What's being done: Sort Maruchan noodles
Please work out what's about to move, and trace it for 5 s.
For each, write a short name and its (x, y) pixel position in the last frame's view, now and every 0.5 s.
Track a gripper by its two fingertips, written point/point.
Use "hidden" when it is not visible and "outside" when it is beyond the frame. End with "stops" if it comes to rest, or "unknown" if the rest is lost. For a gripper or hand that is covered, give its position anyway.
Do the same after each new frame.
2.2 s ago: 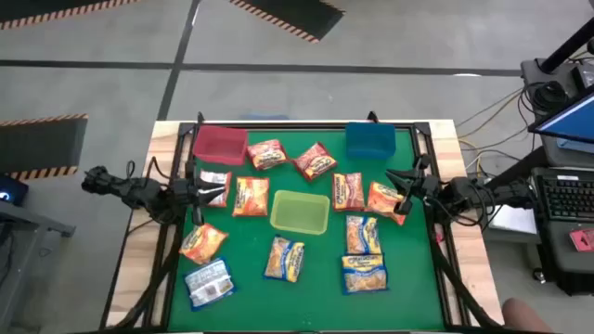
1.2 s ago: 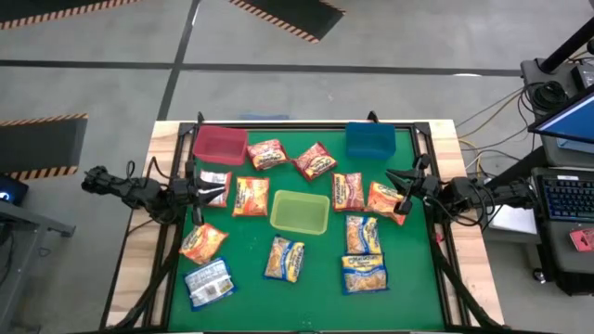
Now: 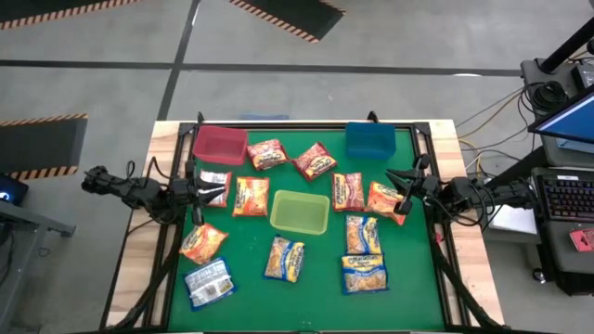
robot's left gripper: (225, 186)/(226, 189) (225, 186)/(226, 189) (225, 186)/(226, 189) (225, 186)/(226, 189) (217, 178)/(216, 181) (217, 180)/(216, 183) (247, 173)/(247, 176) (283, 183)/(283, 186) (294, 182)/(294, 185) (293, 178)/(293, 181) (291, 173)/(291, 176)
robot's right gripper: (379, 176)/(380, 174) (379, 176)/(380, 174) (379, 176)/(380, 174) (379, 176)/(380, 174) (379, 177)/(380, 175) (380, 175)/(381, 173) (382, 162)/(382, 160) (361, 171)/(362, 170) (375, 201)/(376, 200) (386, 210)/(388, 208) (376, 217)/(382, 207)

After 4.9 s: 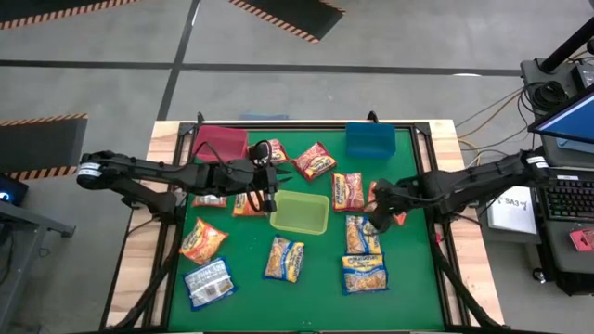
orange ramen packet: (388, 202) (388, 202) (388, 201) (386, 199) (373, 187) (349, 179) (324, 186) (301, 198) (291, 199) (288, 203) (286, 205)
robot's left gripper: (291, 173)/(292, 176) (282, 166)/(283, 169) (276, 166)/(277, 169) (276, 166)/(277, 169) (276, 166)/(277, 169) (277, 166)/(277, 169) (267, 185)/(267, 187) (257, 218)/(257, 221) (263, 217)/(263, 220) (265, 220)/(265, 223) (272, 223)/(272, 226)
robot's right gripper: (373, 215)/(380, 207) (386, 215)/(390, 204) (380, 210)/(383, 200) (382, 204)/(382, 204) (377, 191)/(377, 191) (354, 183)/(354, 183) (327, 185)/(327, 185) (303, 196)/(303, 196) (295, 196)/(295, 196) (290, 201)/(290, 201) (289, 203)/(289, 203)

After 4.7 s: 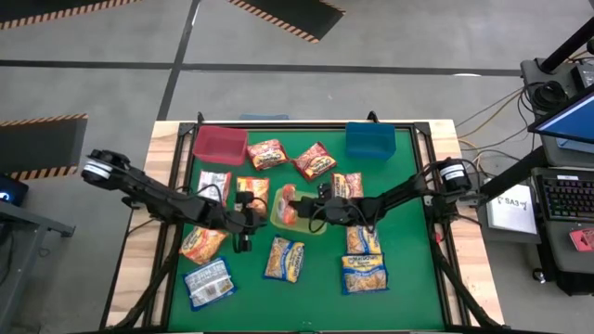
robot's left gripper: (268, 222)/(268, 224) (273, 225)/(273, 227) (272, 225)/(272, 227) (271, 219)/(271, 222) (267, 211)/(268, 214) (267, 216)/(267, 219) (269, 217)/(270, 219) (273, 220)/(273, 222) (276, 219)/(276, 221) (272, 206)/(272, 209) (272, 199)/(273, 202)
robot's right gripper: (289, 202)/(290, 202) (287, 203)/(288, 203) (288, 204)/(289, 204) (286, 204)/(292, 203) (305, 199)/(307, 197) (300, 208)/(300, 208) (294, 215)/(294, 215) (289, 217)/(289, 217) (289, 216)/(289, 216) (312, 199)/(312, 199) (345, 197)/(345, 197)

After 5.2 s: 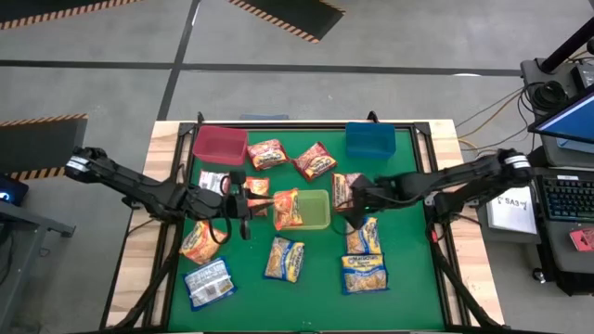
blue and yellow ramen packet: (363, 235) (363, 235) (363, 235) (362, 234) (361, 233) (360, 231) (357, 228) (352, 223) (349, 218) (337, 201) (308, 172)
robot's left gripper: (273, 198)/(273, 201) (273, 183)/(274, 186) (272, 183)/(272, 186) (272, 184)/(272, 186) (272, 184)/(272, 186) (272, 183)/(273, 186) (276, 186)/(277, 189) (278, 184)/(278, 187) (285, 189)/(286, 192) (275, 179)/(276, 182) (249, 171)/(250, 175)
robot's right gripper: (354, 204)/(354, 204) (362, 212)/(367, 210) (366, 235)/(380, 228) (363, 235)/(376, 227) (359, 229)/(369, 223) (363, 225)/(366, 223) (360, 222)/(360, 222) (354, 213)/(354, 213) (355, 215)/(355, 215) (347, 193)/(347, 193) (313, 167)/(313, 166)

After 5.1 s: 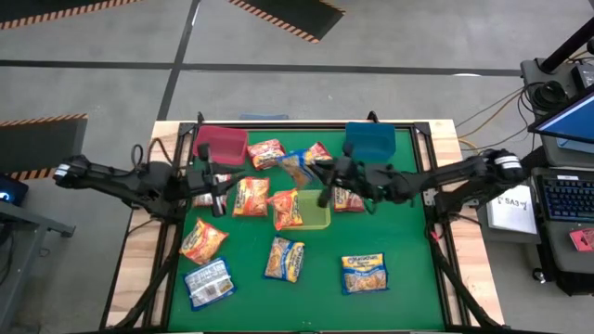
blue and yellow ramen packet: (301, 166) (259, 149) (237, 142) (228, 143) (230, 139) (235, 135) (238, 141) stops
robot's left gripper: (244, 169)/(245, 172) (226, 162)/(227, 165) (219, 160)/(220, 163) (220, 162)/(221, 165) (220, 162)/(221, 165) (220, 161)/(221, 165) (220, 161)/(221, 165) (220, 162)/(221, 165) (219, 145)/(221, 147) (239, 149)/(241, 151) (241, 132)/(243, 134)
robot's right gripper: (305, 160)/(305, 160) (263, 140)/(263, 140) (242, 134)/(242, 134) (232, 136)/(232, 135) (236, 127)/(236, 127) (238, 125)/(238, 124) (234, 134)/(237, 130) (234, 131)/(237, 127) (263, 137)/(264, 136) (306, 172)/(307, 172) (324, 173)/(324, 173)

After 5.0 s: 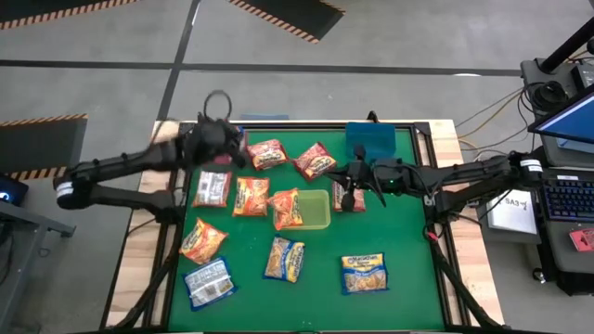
robot's left gripper: (241, 132)/(243, 134) (219, 139)/(220, 140) (232, 140)/(234, 141) (235, 133)/(237, 134) (272, 168)/(272, 170) (278, 179)/(279, 182) stops
robot's right gripper: (324, 173)/(324, 173) (324, 175)/(324, 175) (324, 176)/(324, 176) (325, 178)/(325, 178) (341, 184)/(341, 184) (364, 188)/(364, 188) (354, 186)/(361, 183) (347, 181)/(362, 175) (351, 188)/(364, 180) (349, 187)/(360, 180) (343, 188)/(353, 182)

